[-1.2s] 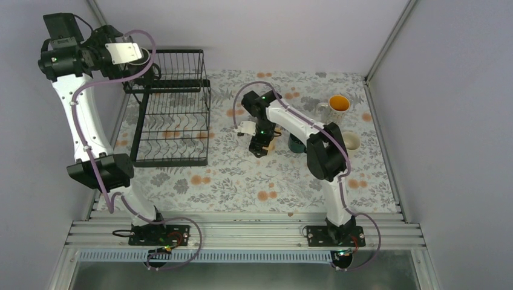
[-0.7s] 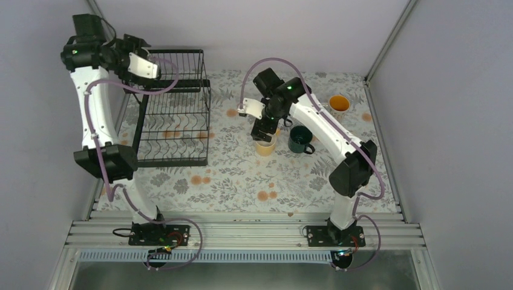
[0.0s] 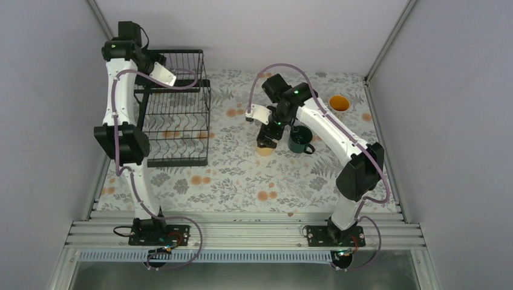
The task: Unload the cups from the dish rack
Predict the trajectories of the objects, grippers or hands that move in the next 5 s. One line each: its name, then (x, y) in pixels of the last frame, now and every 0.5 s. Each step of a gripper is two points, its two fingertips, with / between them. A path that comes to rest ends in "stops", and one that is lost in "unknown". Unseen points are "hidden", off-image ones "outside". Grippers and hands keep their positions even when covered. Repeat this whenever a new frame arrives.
black mug: (146, 73) hidden (149, 66) (154, 58) (160, 52) (167, 51) (174, 54) (188, 60) (203, 66) (224, 71) (275, 77)
robot's left gripper: (165, 65)/(158, 81) (160, 70)/(159, 72) (162, 65)/(161, 68) (169, 47)/(169, 50) (173, 38)/(173, 42) (169, 42)/(171, 45) (174, 40)/(176, 43) (187, 42)/(188, 46) (211, 49)/(211, 52) (213, 33)/(218, 63) (172, 10)/(188, 44)
robot's right gripper: (260, 146)/(267, 124) (263, 145)/(270, 124) (259, 136)/(268, 114) (249, 121)/(258, 99) (230, 102)/(237, 80) (213, 88)/(218, 68) (213, 83)/(216, 66) (212, 84)/(213, 66) (212, 80)/(213, 65) (222, 78)/(222, 77) (278, 84)/(279, 83)

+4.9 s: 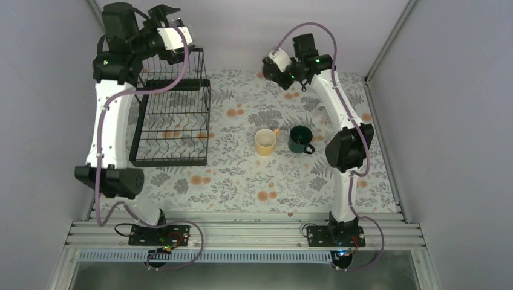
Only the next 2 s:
black mug: (273, 71) (290, 111) stops
robot's left gripper: (179, 11)/(193, 45) (127, 18)/(157, 43) (144, 71)/(170, 90) (148, 107)/(174, 122) (133, 142)/(164, 146)
robot's right gripper: (271, 78)/(272, 77) (288, 117)/(289, 116) (285, 117)/(292, 109) (295, 114)/(316, 95) (318, 139)/(347, 131)

